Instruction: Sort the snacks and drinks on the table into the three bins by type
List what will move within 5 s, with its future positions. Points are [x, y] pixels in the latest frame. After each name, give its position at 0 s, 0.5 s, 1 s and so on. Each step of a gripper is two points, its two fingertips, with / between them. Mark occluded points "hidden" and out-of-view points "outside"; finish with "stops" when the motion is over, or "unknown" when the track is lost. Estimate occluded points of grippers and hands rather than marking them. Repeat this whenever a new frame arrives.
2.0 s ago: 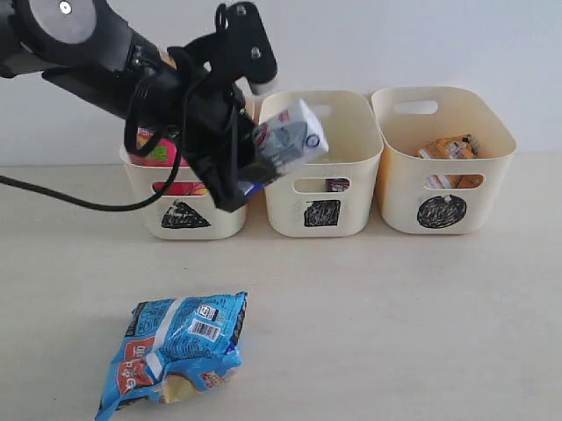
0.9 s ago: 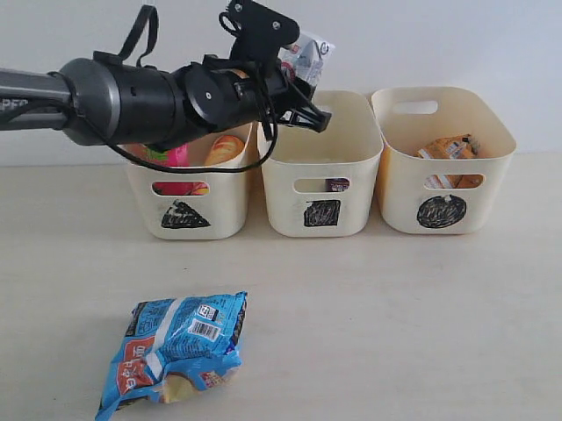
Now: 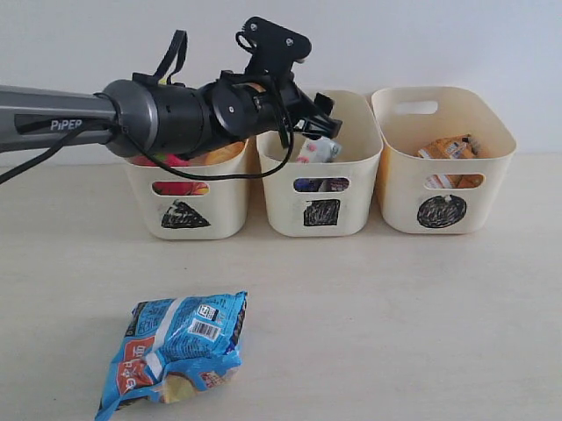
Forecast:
white and blue drink carton: [316, 165] [314, 196] [314, 198] [314, 198] [314, 198] hidden hidden hidden hidden hidden hidden
blue chip bag: [177, 352] [177, 352] [177, 352] [177, 352] [177, 352] [177, 352] [177, 352] [177, 352] [177, 351] [178, 350] [199, 340]
robot's left gripper: [288, 86]/[335, 107] [318, 61]/[324, 63] [179, 41]/[183, 42] outside outside outside outside outside outside stops
robot's right gripper: outside outside outside outside outside [317, 170]/[317, 170] [271, 232]/[271, 232] [169, 378]/[203, 308] [171, 412]/[189, 339] [198, 360]/[198, 359] [207, 296]/[207, 295]

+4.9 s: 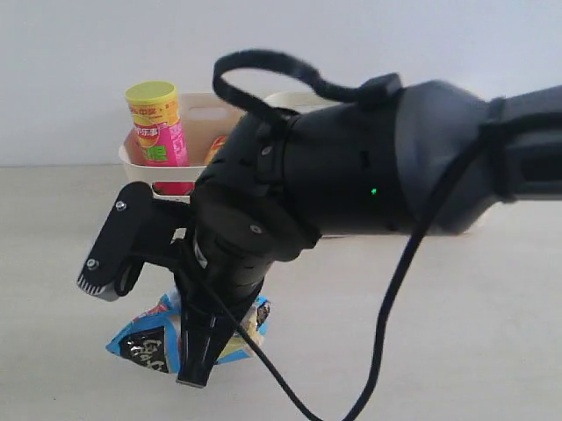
blue chip bag: [193, 332] [225, 376] [224, 377] [229, 369] [267, 295] [409, 121] [417, 118] [407, 137] stops
robot's right gripper: [205, 305]/[205, 305] [209, 316]/[209, 316] outside/[236, 332] outside/[247, 349] [239, 299]/[256, 268] [387, 124]/[413, 105] [428, 77]/[453, 68] [403, 97]/[450, 79] [511, 74]/[512, 74] outside outside

